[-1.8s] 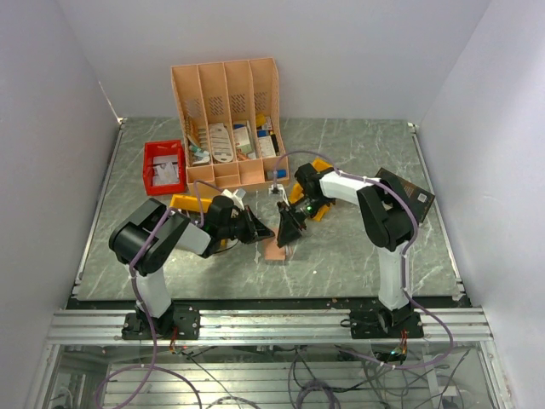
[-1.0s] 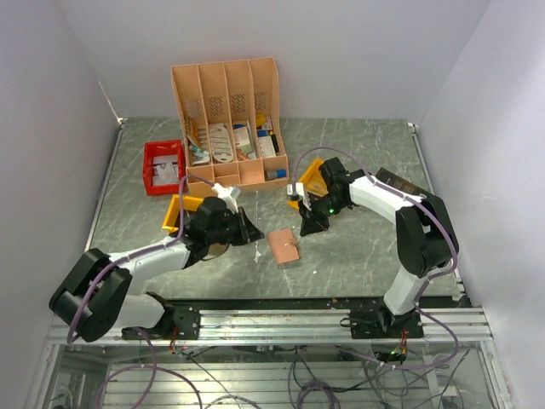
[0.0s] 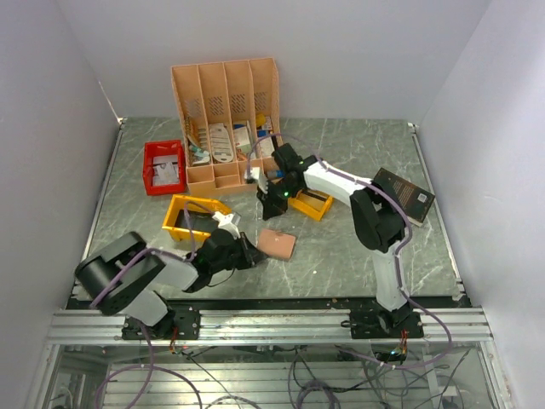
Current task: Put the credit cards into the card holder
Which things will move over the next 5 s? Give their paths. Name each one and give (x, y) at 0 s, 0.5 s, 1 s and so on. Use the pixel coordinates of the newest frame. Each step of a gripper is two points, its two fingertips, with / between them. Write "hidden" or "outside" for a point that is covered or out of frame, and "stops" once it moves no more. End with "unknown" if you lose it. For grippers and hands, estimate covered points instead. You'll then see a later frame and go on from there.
robot's left gripper: (266, 255)/(266, 255) (247, 225)/(255, 228) (258, 233)/(265, 236) (269, 235)/(269, 235) (271, 238)/(271, 238) stops
robot's right gripper: (264, 219)/(265, 217) (280, 231)/(270, 207) (283, 232)/(279, 223) (279, 234)/(277, 228) (280, 232)/(279, 230) (280, 233)/(279, 231) (279, 232)/(278, 229) (279, 233)/(278, 229) (279, 232)/(278, 230) (280, 234)/(280, 233) (281, 239)/(281, 238)

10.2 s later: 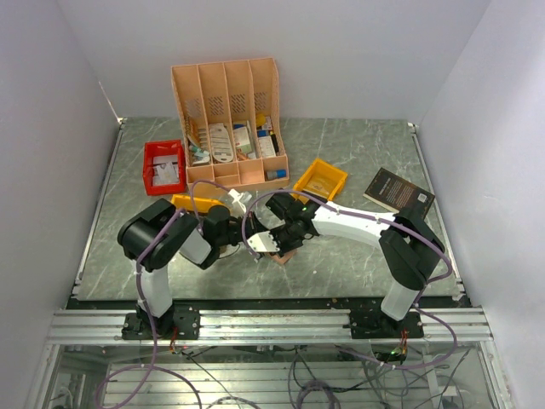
brown leather card holder: (278, 247) (278, 247) (279, 247) (279, 247) (281, 240) stops
robot's left gripper: (280, 238)/(280, 238) (283, 235)/(283, 235) (274, 233)/(274, 233) (271, 261)/(271, 261) (284, 253)/(284, 253) (277, 241)/(278, 242) (278, 230)/(278, 230) stops
robot's right gripper: (282, 249)/(281, 248) (281, 250)/(281, 249) (289, 241)/(286, 229) (291, 226)/(292, 216) (290, 222)/(289, 197) (286, 229)/(280, 215) (286, 228)/(281, 218) (284, 227)/(281, 221) (283, 227)/(281, 223) stops

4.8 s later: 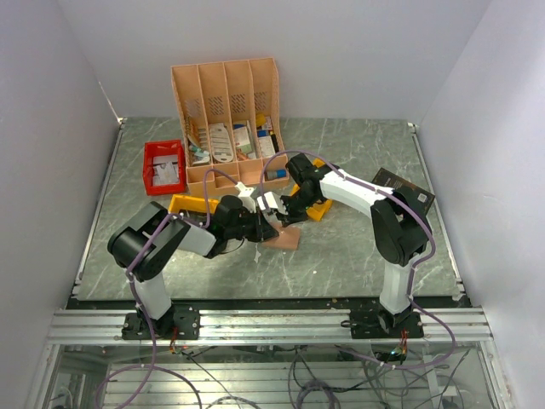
robot's left gripper: (277, 233)/(277, 233) (276, 233)/(276, 233) (276, 233)/(276, 233) (276, 233)/(276, 233) (276, 233)/(276, 233) (276, 233)/(276, 233) (276, 233)/(276, 233) (276, 234)/(276, 234) (275, 233)/(275, 233) (257, 200)/(264, 202) (224, 120)/(250, 127)
robot's right gripper: (283, 226)/(283, 225) (284, 229)/(284, 228) (284, 231)/(284, 231) (284, 232)/(283, 231) (284, 234)/(284, 233) (284, 234)/(284, 233) (284, 234)/(283, 233) (284, 236)/(284, 236) (288, 241)/(284, 232) (300, 205)/(301, 187) (350, 125)/(376, 107)

